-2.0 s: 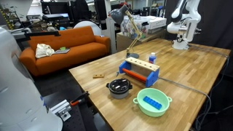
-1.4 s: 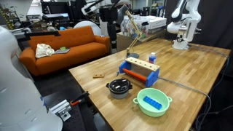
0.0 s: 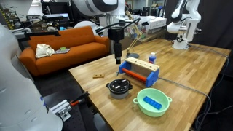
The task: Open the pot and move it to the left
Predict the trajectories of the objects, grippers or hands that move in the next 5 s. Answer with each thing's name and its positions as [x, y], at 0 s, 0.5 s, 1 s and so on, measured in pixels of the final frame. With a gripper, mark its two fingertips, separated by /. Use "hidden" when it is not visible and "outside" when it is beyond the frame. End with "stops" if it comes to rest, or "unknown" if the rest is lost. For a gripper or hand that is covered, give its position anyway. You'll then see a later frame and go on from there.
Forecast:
black pot lid: [119, 85] [119, 85] [119, 85] [119, 85] [119, 85] [119, 85] [120, 85] [120, 84] [121, 82] [120, 75] [111, 71]
gripper: [119, 63]/[117, 58] [121, 73]/[119, 68] [121, 73]/[119, 67] [118, 80]/[117, 74] [120, 83]/[118, 77] [120, 85]/[118, 79] [119, 84]/[118, 79] [119, 83]/[119, 80] [120, 81]/[119, 79] [118, 73]/[117, 71] [110, 70]/[108, 69]

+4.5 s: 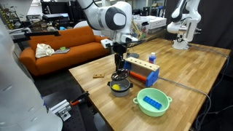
black pot lid: [120, 75] [111, 72] [105, 72] [102, 77] [100, 80] [101, 82] [102, 85] stops
gripper: [119, 74]/[118, 72] [111, 71]/[109, 69] [104, 70]/[102, 68] [101, 76]/[99, 75] [100, 78]/[97, 77] [101, 79]/[98, 78] [106, 77]/[99, 75] [106, 77]/[98, 74] [111, 76]/[104, 72] [121, 78]/[116, 72] [125, 82]/[124, 75]

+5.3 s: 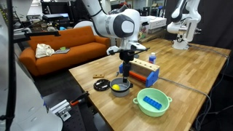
gray pot with black handles: [120, 87] [120, 87] [120, 87] [120, 87] [122, 87] [122, 85] [120, 83] [117, 81] [109, 78] [98, 72] [94, 69]
yellow ball: [116, 88] [116, 88] [116, 88] [116, 88] [118, 87] [119, 83] [122, 80] [122, 78] [113, 75] [101, 70] [96, 67]
gripper: [125, 82]/[124, 76] [125, 83]/[124, 77] [122, 91]/[121, 85] [122, 97]/[122, 92] [121, 96]/[121, 95] [122, 89]/[122, 89] [120, 88]/[120, 87] [118, 84]/[117, 84] [112, 82]/[112, 81] [102, 75]/[102, 75] [98, 70]/[97, 70]

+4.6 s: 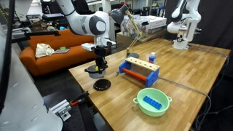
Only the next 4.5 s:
gray pot with black handles: [96, 71] [94, 69] [94, 69] [93, 64] [88, 60] [88, 64] stops
yellow ball: [98, 68] [95, 66] [95, 66] [94, 62] [89, 58] [89, 62] stops
gripper: [101, 73]/[100, 73] [98, 70]/[97, 70] [98, 70]/[98, 70] [97, 65]/[97, 65] [94, 62]/[93, 61] [93, 64]/[92, 64] [97, 64]/[93, 63] [97, 64]/[92, 63] [98, 65]/[90, 63] [98, 63]/[90, 61]

